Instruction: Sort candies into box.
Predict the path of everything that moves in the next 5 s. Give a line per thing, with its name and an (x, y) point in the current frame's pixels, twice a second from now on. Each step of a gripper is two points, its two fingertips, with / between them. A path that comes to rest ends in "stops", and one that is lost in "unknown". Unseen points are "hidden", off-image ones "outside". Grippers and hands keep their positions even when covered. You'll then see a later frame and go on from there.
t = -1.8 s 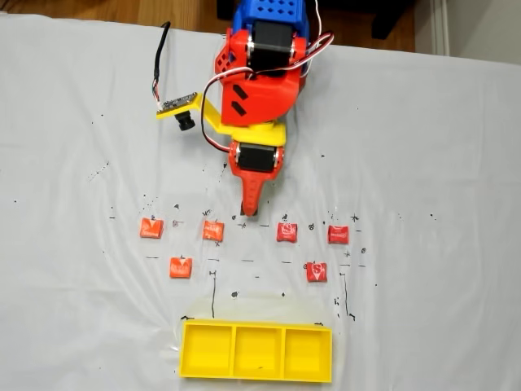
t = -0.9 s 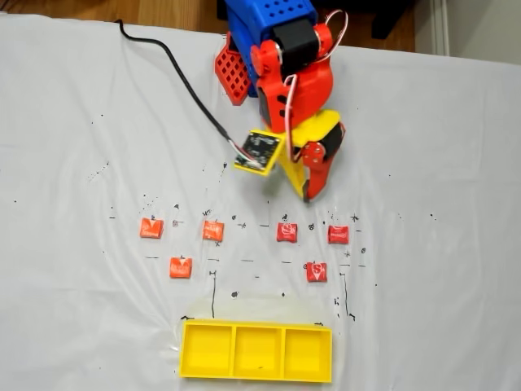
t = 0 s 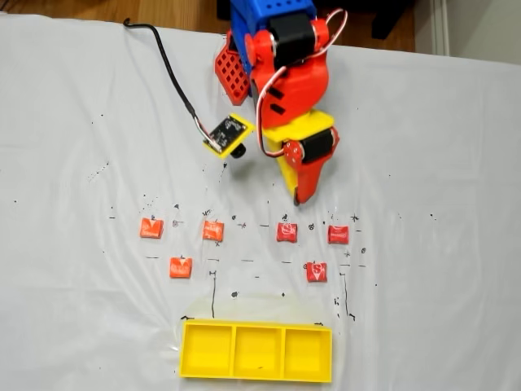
gripper: (319, 192)/(319, 192) (325, 184)/(325, 184) (334, 182)/(334, 182) (356, 208)/(359, 207) (364, 224)/(413, 210) (360, 235)/(407, 221) (355, 243)/(416, 225) (355, 240)/(414, 221) (359, 244)/(414, 226) (360, 248)/(408, 233) (361, 251)/(378, 245)

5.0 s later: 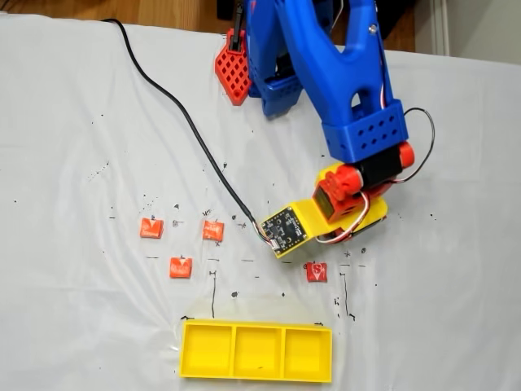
red wrapped candy: (338, 235) (322, 247) (315, 288) (309, 330) (305, 352) (303, 353) (304, 347) (307, 342) stops
gripper: (362, 251)/(378, 245) (350, 267)/(369, 262) (335, 332)/(358, 330) (331, 364)/(352, 363) (325, 377)/(346, 376) (323, 372)/(348, 371) (323, 371)/(377, 369) (322, 354)/(328, 354) (329, 298)/(329, 298) (331, 287)/(348, 284) (333, 284)/(379, 275)

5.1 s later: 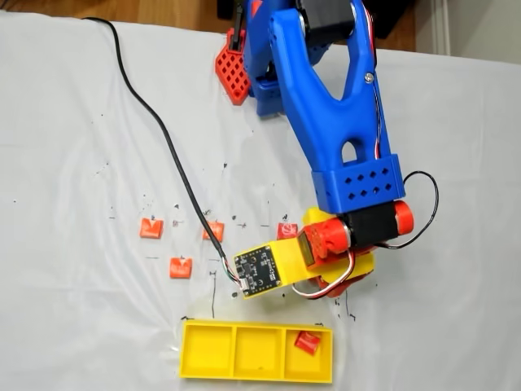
red wrapped candy: hidden hidden hidden hidden hidden (284, 333) (260, 346) hidden hidden hidden (262, 357)
gripper: (334, 283)/(379, 275) (332, 283)/(378, 274) (334, 295)/(381, 285) (338, 300)/(357, 296) (319, 302)/(338, 300) (301, 331)/(323, 332) (271, 358)/(292, 361) (266, 364)/(285, 366) (266, 372)/(298, 376) (268, 361)/(328, 368) (263, 352)/(266, 353)

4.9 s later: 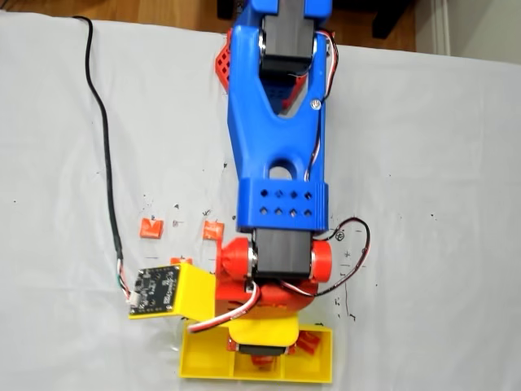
red wrapped candy: hidden hidden hidden hidden hidden hidden hidden (269, 257) (234, 298) hidden hidden
gripper: (263, 358)/(272, 359) (280, 307)/(280, 307) (290, 254)/(317, 250) (296, 246)/(352, 235) (303, 248)/(360, 237) (302, 255)/(354, 246) (304, 265)/(320, 261) (287, 273)/(303, 270) (246, 309)/(263, 308) (216, 362)/(234, 364) (217, 368)/(234, 370)

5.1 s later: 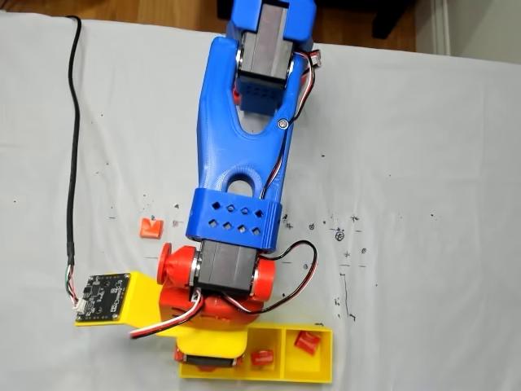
orange wrapped candy: hidden hidden hidden hidden (213, 231) (213, 231) hidden hidden hidden hidden (222, 281)
gripper: (217, 370)/(234, 372) (230, 367)/(280, 374) (229, 368)/(276, 374) (210, 336)/(210, 336) (198, 262)/(198, 262) (197, 234)/(240, 230) (206, 238)/(259, 232) (208, 245)/(267, 240) (211, 255)/(262, 250) (211, 260)/(227, 258) (209, 290)/(227, 289)

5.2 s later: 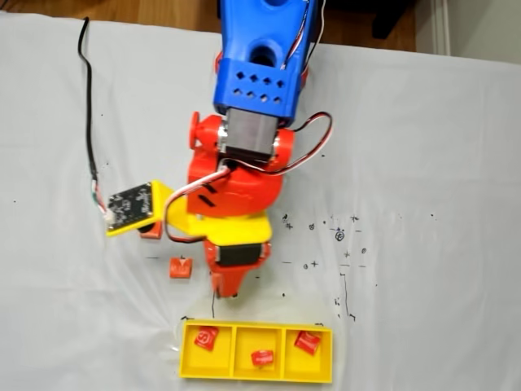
orange wrapped candy: (222, 281) (286, 324) (299, 342) (303, 353) (301, 353) (293, 360) stops
gripper: (225, 299)/(244, 299) (293, 339)/(313, 338) (325, 368)/(344, 366) (319, 381)/(338, 380) (318, 381)/(337, 380) (317, 381)/(374, 379) (294, 381)/(298, 381) (260, 339)/(260, 339) (198, 292)/(198, 292) (185, 300)/(195, 299) (182, 291)/(232, 285)

